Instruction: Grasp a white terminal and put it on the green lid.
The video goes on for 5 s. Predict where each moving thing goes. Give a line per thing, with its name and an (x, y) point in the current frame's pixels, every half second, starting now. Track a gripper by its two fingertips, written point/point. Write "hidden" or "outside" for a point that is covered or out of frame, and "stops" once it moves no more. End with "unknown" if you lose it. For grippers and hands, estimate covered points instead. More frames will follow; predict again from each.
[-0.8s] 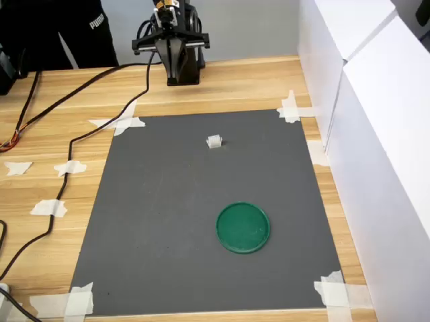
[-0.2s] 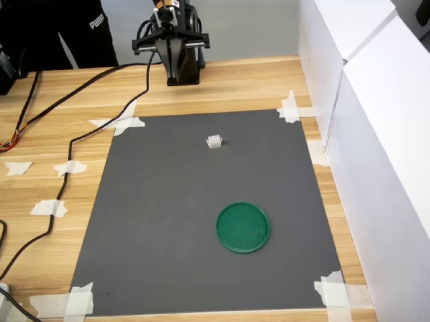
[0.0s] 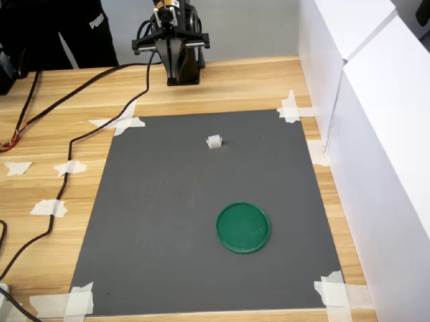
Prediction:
gripper: (175, 83)/(175, 83) (179, 80)/(179, 80) (177, 73)/(177, 73) (180, 82)/(180, 82) (188, 77)/(179, 84) (211, 61)/(181, 85) (210, 71)/(175, 92) (213, 90)/(182, 109) (225, 106)/(197, 127) (223, 122)/(196, 143) (227, 127)/(201, 147)

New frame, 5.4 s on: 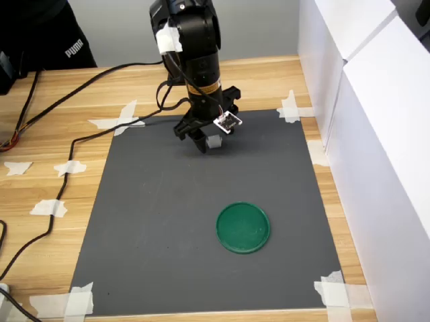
white terminal block: (214, 142) (215, 140) (216, 149) (222, 170) (234, 198) (237, 211) (235, 218) (234, 222) stops
gripper: (226, 130)/(202, 149) (219, 136)/(208, 144) (221, 134)/(209, 143) (221, 167)/(207, 177) (240, 193)/(226, 204) (242, 203)/(229, 215) (246, 203)/(230, 219) (248, 196)/(227, 215) (236, 149)/(232, 152) (184, 77)/(184, 77) (155, 63)/(155, 63)

